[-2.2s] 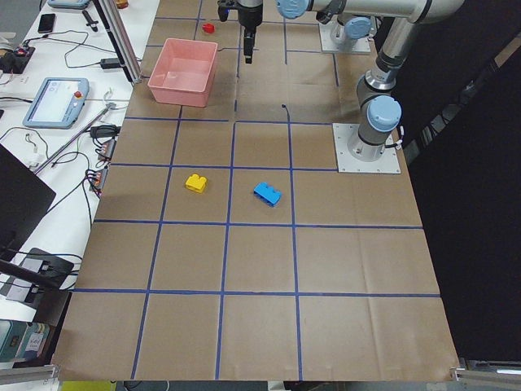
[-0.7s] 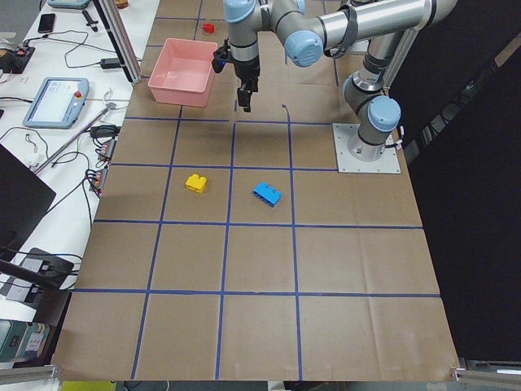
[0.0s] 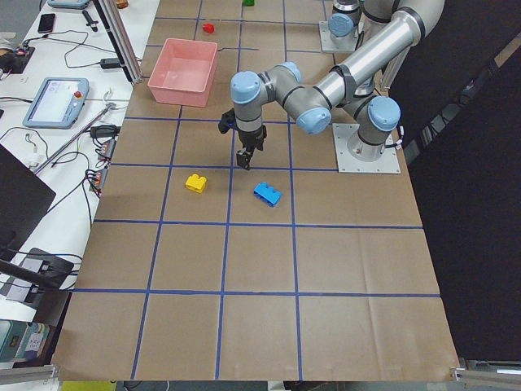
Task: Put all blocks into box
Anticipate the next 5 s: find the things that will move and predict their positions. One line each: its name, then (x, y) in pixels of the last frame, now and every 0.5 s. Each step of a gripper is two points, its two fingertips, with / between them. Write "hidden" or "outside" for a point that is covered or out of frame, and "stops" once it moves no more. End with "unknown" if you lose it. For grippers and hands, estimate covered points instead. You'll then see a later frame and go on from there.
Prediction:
blue block: (267, 194) (267, 194) (267, 194) (267, 194) (260, 186) (231, 146) (206, 111) (200, 102) (193, 92) (190, 86) hidden
robot's left gripper: (248, 169)/(260, 151) (250, 190)/(264, 174) (256, 199)/(270, 183) (260, 199)/(271, 187) (257, 196)/(265, 185) (228, 158)/(237, 147) (196, 110)/(205, 100) (181, 80)/(191, 73) (179, 78)/(189, 71) (172, 95)/(186, 82) (183, 140)/(195, 124)
robot's right gripper: outside outside outside outside (252, 1)/outside (252, 3)/outside (251, 3)/outside outside outside outside outside

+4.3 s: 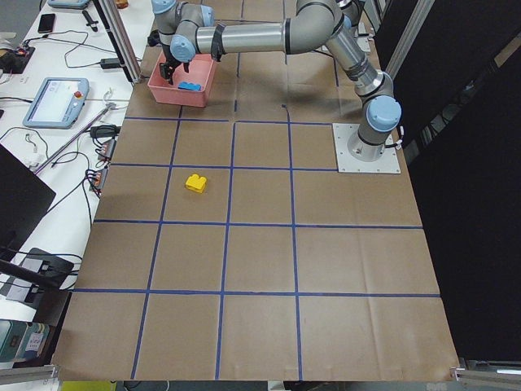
yellow block: (195, 183) (195, 183) (195, 183) (195, 183) (191, 165) (182, 133) (173, 101) (175, 91) (178, 86) (182, 81) (182, 81)
green block: hidden hidden (198, 6) (195, 36) hidden hidden hidden hidden hidden (200, 69) (200, 69)
robot's left gripper: (173, 84)/(187, 73) (179, 120)/(192, 106) (185, 163)/(196, 147) (191, 187)/(203, 169) (196, 192)/(205, 177) (189, 172)/(197, 162) (172, 113)/(181, 106) (174, 80)/(182, 73) (178, 79)/(189, 68) (189, 78)/(200, 64) (212, 73)/(220, 58)
robot's right gripper: outside outside (201, 7)/outside (196, 46)/(199, 38) (196, 61)/(200, 53) (195, 47)/(200, 36) (192, 14)/(197, 3) (198, 7)/outside (206, 18)/(210, 9) (204, 30)/(208, 21) (206, 32)/(209, 26)

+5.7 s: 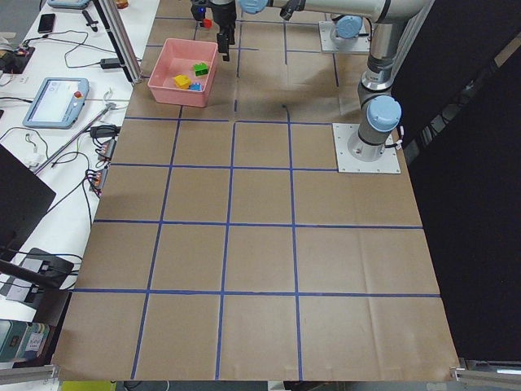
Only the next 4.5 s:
red block: (206, 24) hidden hidden hidden (195, 55) (196, 58) stops
robot's right gripper: (204, 27)/(206, 23) (200, 7)/(201, 3) (193, 11)/(195, 8) (190, 45)/(192, 41) (191, 58)/(194, 51) (191, 47)/(197, 36) (205, 17)/(209, 4) outside outside outside

